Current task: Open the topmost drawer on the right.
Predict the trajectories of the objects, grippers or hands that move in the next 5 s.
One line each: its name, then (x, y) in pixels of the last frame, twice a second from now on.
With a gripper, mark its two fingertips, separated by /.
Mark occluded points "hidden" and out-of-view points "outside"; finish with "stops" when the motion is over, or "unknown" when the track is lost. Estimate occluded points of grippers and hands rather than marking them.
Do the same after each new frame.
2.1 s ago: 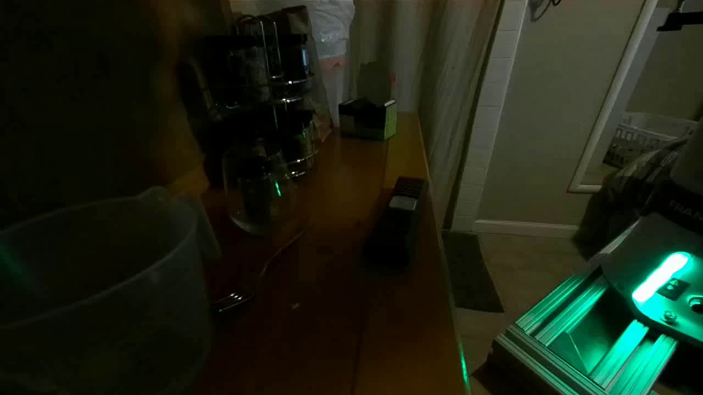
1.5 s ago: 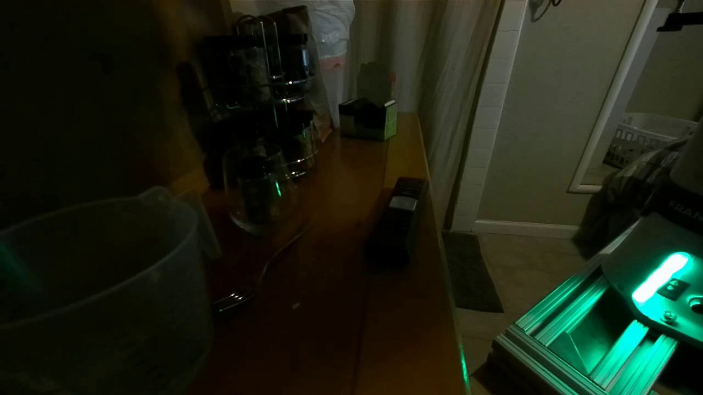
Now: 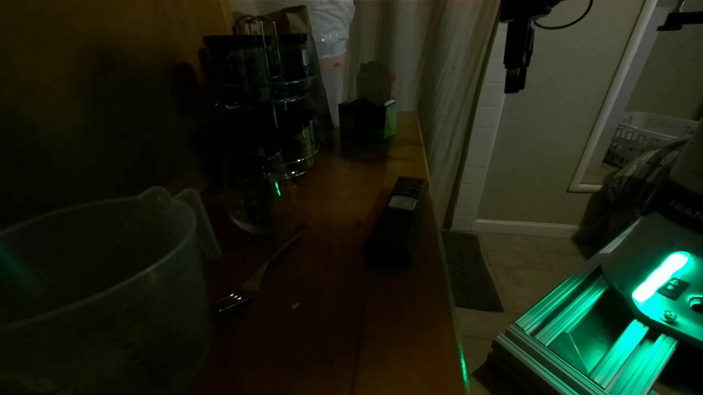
gripper: (518, 89)/(511, 93) (507, 121)/(520, 124) (519, 155)/(542, 160) (519, 158)/(541, 162) (503, 164)/(521, 168) (487, 172)/(506, 178) (485, 174)/(505, 181) (469, 180)/(486, 185) (465, 197)/(471, 201) (464, 199)/(468, 204) (451, 185)/(450, 196)

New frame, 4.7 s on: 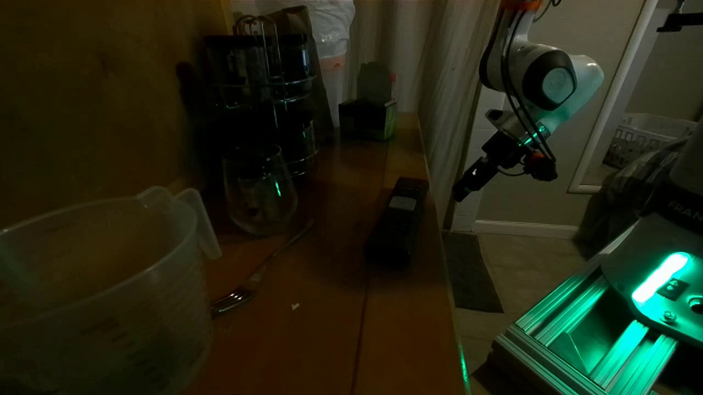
gripper: (457, 192)/(458, 200) (442, 176)/(442, 187) (428, 178)/(436, 192) (449, 201)/(455, 214) (446, 202)/(447, 215) (445, 209)/(446, 222) (419, 190)/(420, 203) (420, 199)/(423, 212) (422, 210)/(427, 224) (422, 212)/(424, 226) (419, 212)/(421, 226)

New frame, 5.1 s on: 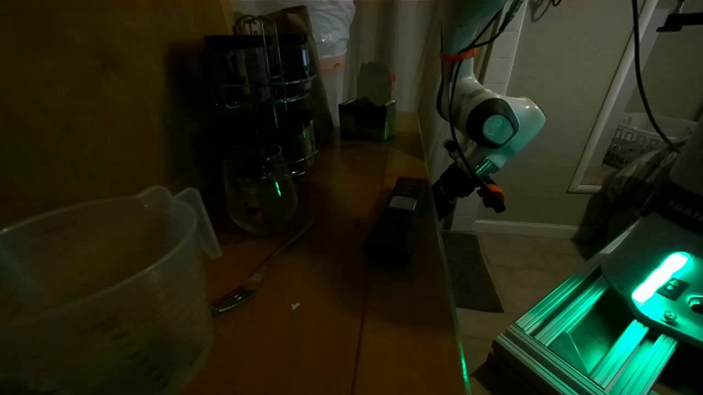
gripper: (418, 213)/(420, 227) (415, 217)/(416, 225) (416, 217)/(417, 225) (430, 218)/(431, 226) (450, 220)/(452, 228) (527, 229)/(533, 246) (531, 205)/(536, 222) (507, 178)/(514, 192) (456, 146)/(456, 158) (452, 146)/(452, 157) (440, 155)/(443, 168)

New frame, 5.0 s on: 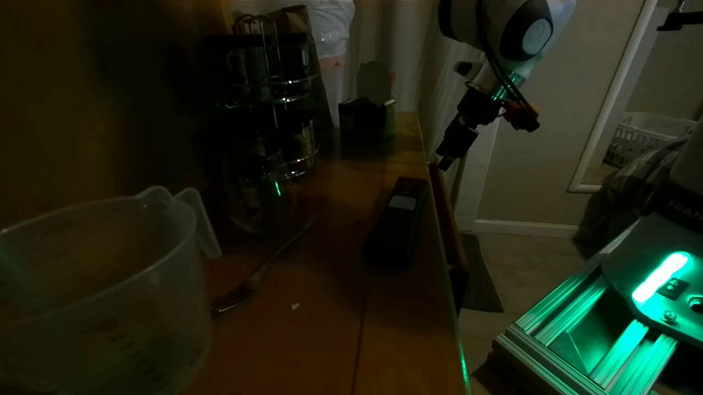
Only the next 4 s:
wooden drawer: (445, 239) (445, 239) (445, 239) (451, 243) (455, 245) (459, 246) (463, 247) (467, 248) (470, 249)
gripper: (440, 155)/(443, 168) (437, 174)/(437, 189) (436, 190)/(437, 207) (440, 194)/(444, 211) (445, 195)/(449, 212) (449, 192)/(451, 208) (460, 183)/(457, 198) (468, 163)/(459, 177) (501, 140)/(489, 152)

